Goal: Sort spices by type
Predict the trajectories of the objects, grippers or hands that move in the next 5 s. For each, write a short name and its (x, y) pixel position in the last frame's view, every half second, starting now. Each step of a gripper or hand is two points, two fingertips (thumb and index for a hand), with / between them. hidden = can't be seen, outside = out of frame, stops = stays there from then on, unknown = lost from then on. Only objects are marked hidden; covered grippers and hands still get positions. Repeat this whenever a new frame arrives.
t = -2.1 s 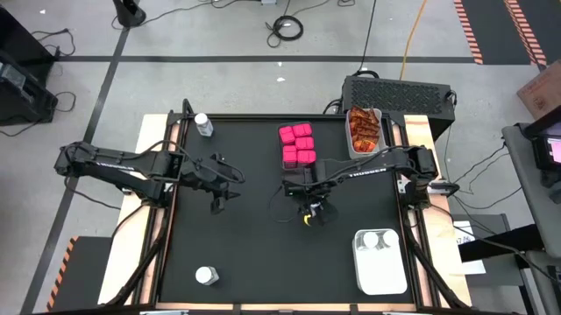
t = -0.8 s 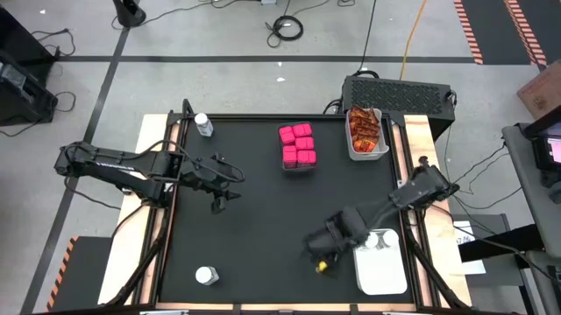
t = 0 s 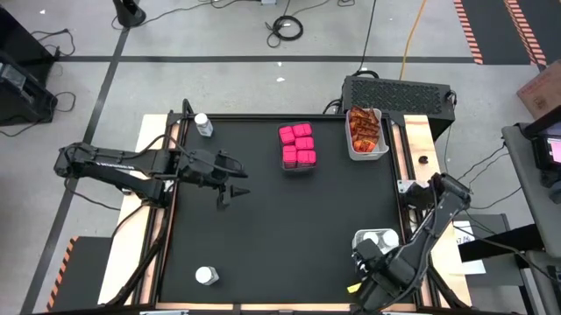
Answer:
white-capped spice jar: (366, 266) hidden hidden hidden hidden hidden (391, 252) stops
left gripper: (251, 192)/(248, 176) (251, 190)/(248, 175) (251, 189)/(248, 174) (251, 188)/(248, 173) (246, 184)/(243, 169) (235, 173)/(231, 159) (224, 163)/(219, 149) (213, 151)/(215, 138) (204, 137)/(216, 127) (197, 130)/(216, 120) (196, 131)/(216, 121)
right gripper: (361, 259)/(371, 271) (373, 251)/(383, 263) (382, 245)/(392, 257) (383, 244)/(395, 258) (374, 243)/(388, 258) (353, 241)/(367, 257) (333, 239)/(346, 256) (318, 241)/(332, 258) (308, 244)/(324, 262) (300, 244)/(318, 263) (298, 240)/(315, 259)

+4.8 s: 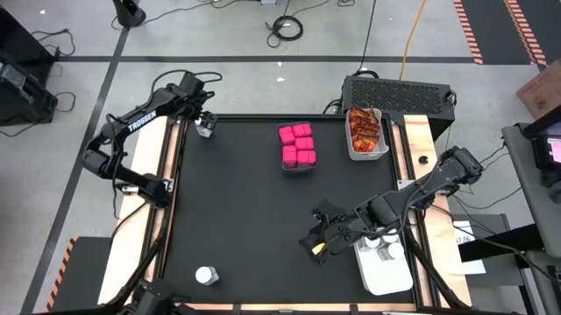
white-capped spice jar: (203, 125) (203, 125) (203, 125) (203, 125) (203, 125) (206, 129) (217, 143) (237, 174) (254, 213) (258, 229) (255, 229)
left gripper: (196, 131)/(216, 121) (195, 131)/(216, 121) (196, 131)/(215, 122) (196, 130)/(214, 124) (197, 130)/(212, 125) (200, 134)/(214, 128) (211, 149)/(225, 140) (232, 180)/(242, 169) (251, 218)/(258, 205) (253, 234)/(262, 222) (251, 234)/(260, 222)
right gripper: (299, 242)/(316, 260) (297, 237)/(313, 257) (297, 238)/(313, 257) (297, 238)/(313, 257) (297, 238)/(313, 258) (297, 238)/(313, 258) (297, 239)/(313, 258) (296, 236)/(312, 257) (293, 233)/(309, 255) (290, 235)/(306, 257) (288, 237)/(305, 259)

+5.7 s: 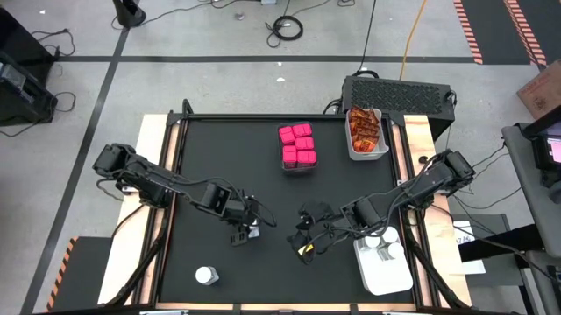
white-capped spice jar: (252, 229) (251, 230) (251, 230) (251, 230) (251, 230) (251, 230) (251, 230) (250, 230) (250, 231) (252, 236) (272, 231)
left gripper: (248, 234)/(258, 222) (238, 227)/(248, 211) (226, 216)/(236, 197) (211, 193)/(216, 173) (212, 188)/(211, 169) (214, 184)/(208, 166) stops
right gripper: (287, 239)/(304, 262) (284, 237)/(301, 259) (277, 232)/(290, 252) (256, 215)/(252, 233) (250, 212)/(249, 235) (245, 210)/(248, 236) (245, 215)/(249, 238) (246, 218)/(248, 237) (247, 220)/(245, 235) (249, 222)/(246, 240) (269, 219)/(264, 236)

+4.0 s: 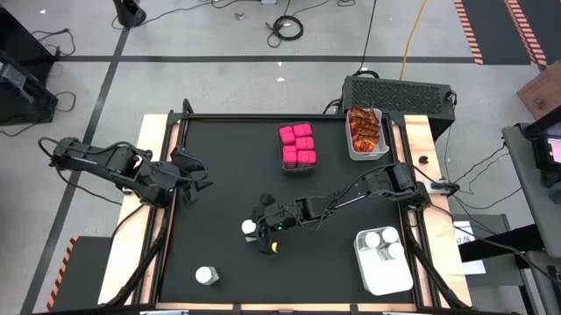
white-capped spice jar: (250, 231) (252, 236) (272, 231) (306, 243) (325, 260) (338, 262) (363, 255) (373, 254) stops
left gripper: (213, 183)/(208, 166) (212, 183)/(207, 166) (211, 183)/(206, 166) (212, 182)/(206, 166) (212, 180)/(207, 164) (213, 180)/(208, 164) (216, 177)/(210, 162) (219, 173)/(212, 158) (223, 176)/(217, 161) (227, 181)/(223, 166) (228, 183)/(224, 168)
right gripper: (247, 220)/(245, 235) (249, 222)/(246, 240) (269, 219)/(264, 236) (303, 234)/(300, 250) (321, 252)/(323, 268) (337, 253)/(334, 270) (365, 244)/(356, 261) (374, 242)/(366, 260) (372, 246)/(366, 264) (367, 248)/(363, 266) (365, 247)/(364, 266)

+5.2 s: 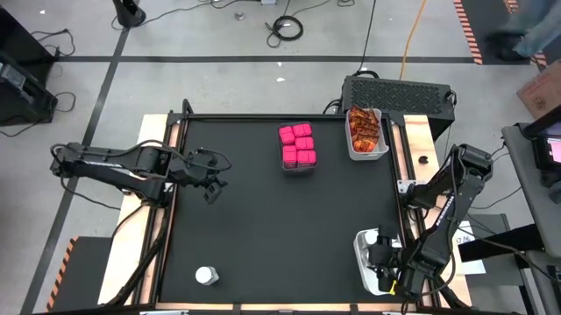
left gripper: (228, 184)/(224, 168) (228, 184)/(224, 168) (214, 213)/(217, 196) (201, 242)/(209, 224) (187, 274)/(199, 253) (194, 285)/(202, 263) (198, 285)/(207, 263) (204, 284)/(215, 262) (209, 285)/(216, 267) (205, 280)/(212, 262) (202, 274)/(208, 258)
right gripper: (365, 248)/(366, 268) (374, 246)/(374, 269) (332, 245)/(332, 268) (289, 244)/(290, 267) (267, 233)/(269, 254) stops

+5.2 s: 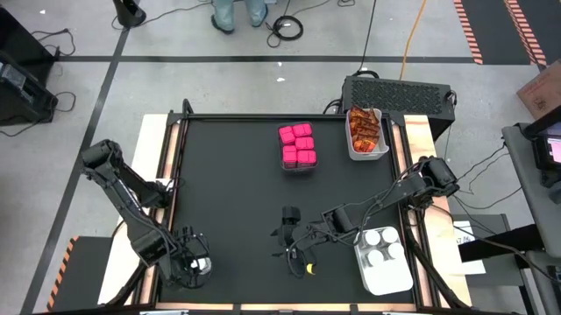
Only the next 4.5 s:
white-capped spice jar: (201, 265) (202, 266) (219, 255) (259, 235) (283, 228) (285, 230) stops
left gripper: (201, 272)/(206, 256) (202, 273)/(208, 258) (218, 261)/(225, 247) (256, 241)/(264, 227) (281, 235)/(289, 222) (282, 239)/(293, 222) (264, 225)/(272, 205) (242, 206)/(245, 186) (234, 207)/(239, 187) (226, 208)/(233, 189)
right gripper: (270, 234)/(272, 255) (273, 234)/(274, 254) (286, 231)/(286, 250) (307, 228)/(306, 244) (318, 226)/(315, 242) (317, 226)/(314, 242) (306, 220)/(304, 240) (292, 214)/(293, 238) (288, 216)/(288, 239) (285, 219)/(283, 239)
human hand: outside outside outside outside (233, 13)/(230, 18) outside outside (390, 14)/(385, 20) outside outside

